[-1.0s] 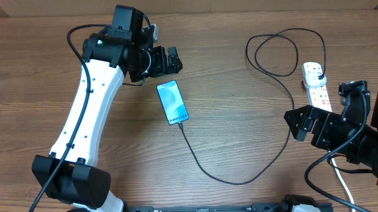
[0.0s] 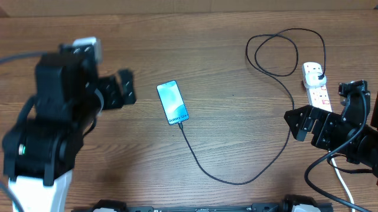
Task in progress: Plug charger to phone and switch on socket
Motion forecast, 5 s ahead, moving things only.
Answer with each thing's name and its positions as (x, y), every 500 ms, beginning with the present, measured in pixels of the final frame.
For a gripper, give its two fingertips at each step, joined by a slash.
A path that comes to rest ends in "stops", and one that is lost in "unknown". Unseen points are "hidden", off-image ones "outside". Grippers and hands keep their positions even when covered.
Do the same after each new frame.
robot's left gripper: (94, 80)/(133, 75) (79, 125)/(115, 116) (87, 130)/(121, 124) (92, 119)/(125, 118) (94, 122)/(124, 119) (96, 126)/(126, 122) stops
robot's right gripper: (286, 116)/(320, 124) (286, 116)/(320, 124) (286, 116)/(320, 124) (286, 116)/(320, 124) (286, 116)/(320, 124) (286, 116)/(320, 124) (286, 116)/(320, 124) (286, 116)/(320, 124) (294, 91)/(329, 97) (268, 102)/(299, 99) (251, 128)/(277, 119)

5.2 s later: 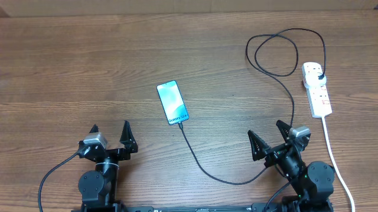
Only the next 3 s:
robot's right gripper: (250, 132)/(277, 122) (253, 127)/(280, 114) (261, 122)/(292, 110) (256, 125)/(284, 116) stops

